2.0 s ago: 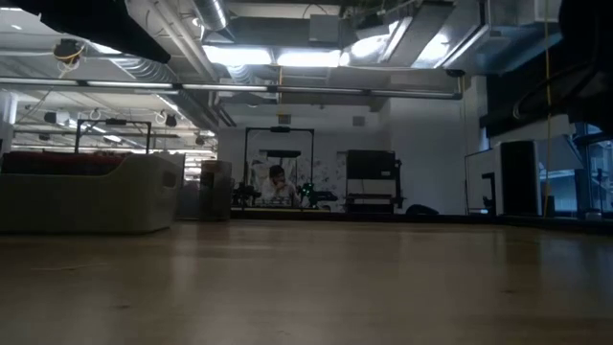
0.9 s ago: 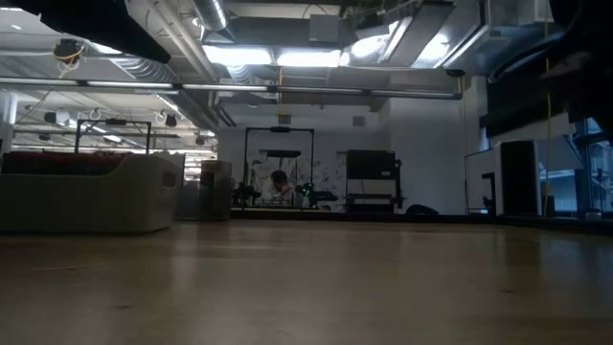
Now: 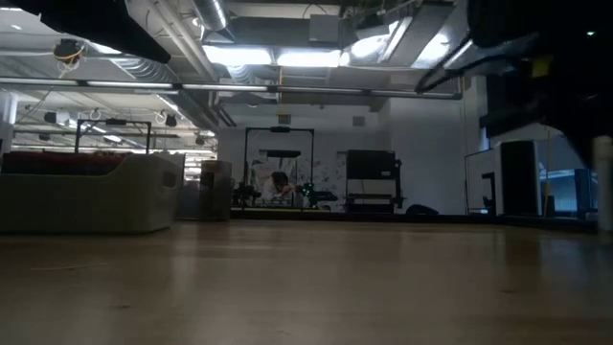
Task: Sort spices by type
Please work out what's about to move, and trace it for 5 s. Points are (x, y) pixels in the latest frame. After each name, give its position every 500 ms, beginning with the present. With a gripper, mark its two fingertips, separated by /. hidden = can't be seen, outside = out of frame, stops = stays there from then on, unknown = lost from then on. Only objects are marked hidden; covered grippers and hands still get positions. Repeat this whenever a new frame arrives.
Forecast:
glass spice jar with black and gold label: (609, 187) (537, 172) (458, 166) (404, 175) (383, 184) (374, 185) (366, 186) stops
robot's left gripper: (170, 56)/(166, 54) (170, 56)/(166, 54) (170, 56)/(165, 54) (169, 59)/(163, 56) (169, 59)/(163, 56) (168, 59)/(161, 57) (169, 59)/(162, 56) (219, 47)/(217, 31) (303, 61)/(308, 29) (369, 96)/(392, 72) (363, 133)/(391, 122)
robot's right gripper: outside/(603, 170) (535, 144)/(518, 154) (451, 129)/(445, 140) (383, 149)/(389, 159) (370, 159)/(377, 168) (360, 155)/(368, 166) (344, 130)/(355, 148) (431, 100)/(423, 108) (480, 174)/(472, 177) (463, 191)/(460, 193) (459, 194)/(457, 193)

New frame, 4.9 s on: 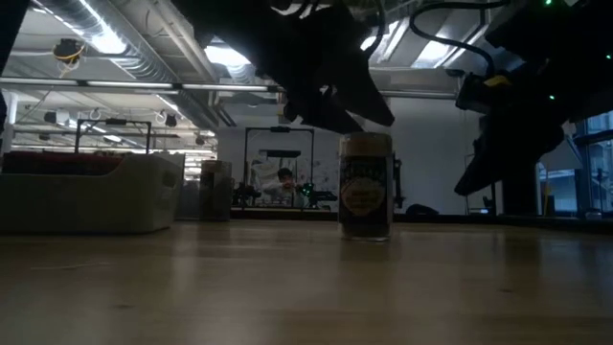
glass spice jar with black and gold label: (366, 186) (366, 186) (358, 172) (311, 113) (238, 107) (166, 102) (172, 158) hidden hidden hidden hidden
robot's left gripper: (363, 131)/(390, 120) (364, 157)/(391, 149) (366, 154)/(387, 149) (312, 76)/(330, 69) (220, 52)/(239, 54) (167, 79)/(190, 88) (176, 131)/(197, 139) (168, 160)/(189, 166) (167, 159)/(191, 166) (206, 98)/(227, 95) (271, 70)/(285, 51)
robot's right gripper: (459, 194)/(457, 193) (459, 194)/(456, 192) (452, 187)/(450, 188) (451, 186)/(449, 187) (449, 185)/(448, 186) (448, 185)/(447, 184) (448, 185)/(447, 184) (448, 185)/(447, 184) (447, 184)/(447, 184) (449, 184)/(447, 186) (466, 164)/(448, 175)

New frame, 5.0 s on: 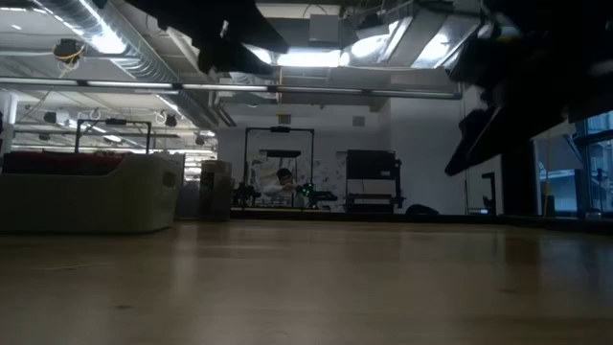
red rectangular spice tin: hidden hidden hidden hidden hidden hidden hidden (414, 138) (372, 162) (360, 189) (359, 200)
robot's left gripper: (271, 70)/(285, 51) (297, 98)/(314, 74) (297, 99)/(315, 74) (296, 99)/(316, 74) (296, 99)/(316, 74) (296, 98)/(316, 74) (294, 99)/(313, 75) (283, 125)/(296, 104) (264, 147)/(275, 133) (262, 150)/(275, 137) (270, 143)/(284, 126)
robot's right gripper: (466, 164)/(448, 175) outside/(545, 94) outside outside outside outside (598, 123)/(547, 136) (403, 113)/(393, 121) (365, 146)/(360, 150) (348, 171)/(344, 174) (375, 149)/(365, 154)

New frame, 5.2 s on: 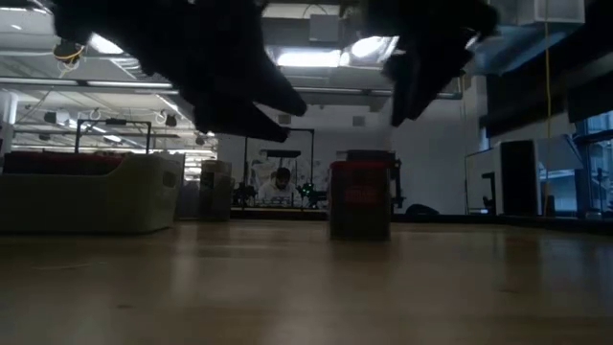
red rectangular spice tin: (359, 200) (359, 200) (359, 200) (341, 171) (323, 141) (247, 99) (151, 112) (138, 142) (133, 164) (126, 185) (125, 189)
robot's left gripper: (285, 137)/(303, 113) (332, 131)/(349, 113) (345, 164)/(359, 156) (351, 179)/(360, 175) (337, 156)/(346, 151) (249, 73)/(257, 57) (147, 95)/(159, 85) (142, 119)/(161, 113) (150, 146)/(172, 148) (149, 158)/(174, 166) (168, 113)/(191, 112)
robot's right gripper: (408, 122)/(394, 129) (481, 187)/(467, 192) (468, 201)/(457, 207) (457, 200)/(451, 203) (455, 200)/(449, 202) (444, 191)/(441, 194) (440, 187)/(437, 190) (437, 183)/(434, 187) stops

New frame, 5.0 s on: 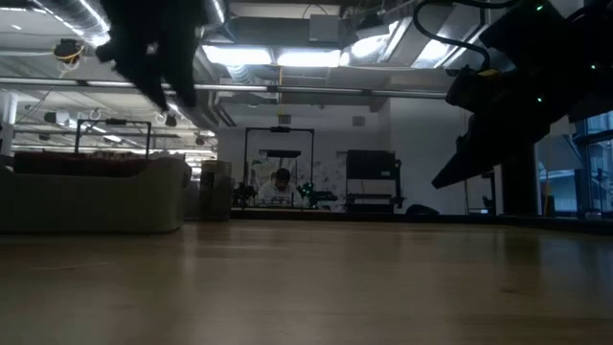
robot's left gripper: (168, 113)/(191, 112) (234, 81)/(253, 70) (269, 114)/(295, 103) (313, 95)/(341, 74) (329, 76)/(357, 56) stops
robot's right gripper: (437, 182)/(434, 187) (486, 157)/(464, 172) outside/(553, 88) outside outside outside outside outside outside outside outside

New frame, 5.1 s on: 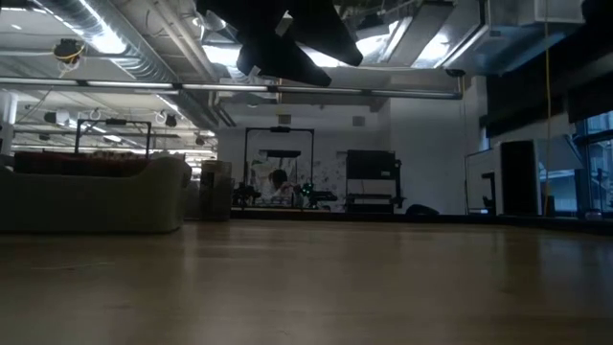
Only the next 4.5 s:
clear spice bottle with white cap and label: hidden hidden hidden hidden hidden hidden (532, 137) (354, 131) (318, 172) (326, 176)
robot's left gripper: (330, 80)/(358, 61) (327, 83)/(356, 65) (327, 83)/(356, 65) (329, 87)/(357, 68) (329, 87)/(357, 68) (328, 80)/(357, 58) (284, 87)/(304, 54) (185, 90)/(167, 41) (142, 79)/(94, 10) (169, 84)/(144, 26)
robot's right gripper: outside outside outside outside outside outside (578, 122)/(528, 138) (388, 119)/(370, 127) (346, 158)/(335, 158) (354, 153)/(339, 156)

